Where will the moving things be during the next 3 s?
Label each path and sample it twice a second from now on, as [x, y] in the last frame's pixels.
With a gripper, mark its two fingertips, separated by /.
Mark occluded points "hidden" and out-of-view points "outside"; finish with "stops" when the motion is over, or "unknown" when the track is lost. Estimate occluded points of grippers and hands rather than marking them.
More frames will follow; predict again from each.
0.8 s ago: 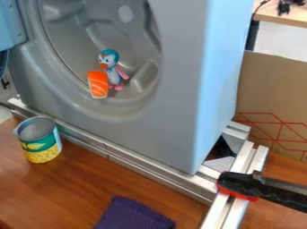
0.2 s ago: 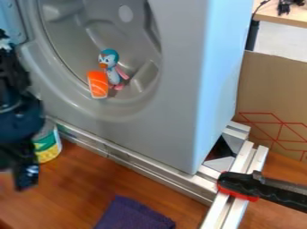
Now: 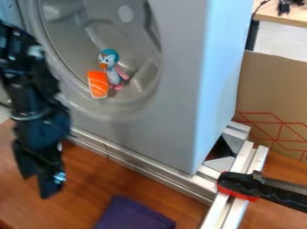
purple cloth: [131, 227] [131, 227] [131, 227] [131, 227] [141, 223] [153, 217] [165, 210]
black robot gripper: [26, 177]/[46, 197] [70, 207]/[94, 224] [83, 224]/[110, 227] [88, 227]/[116, 227] [91, 220]/[120, 227] [94, 210]/[123, 225] [97, 199]/[126, 223]

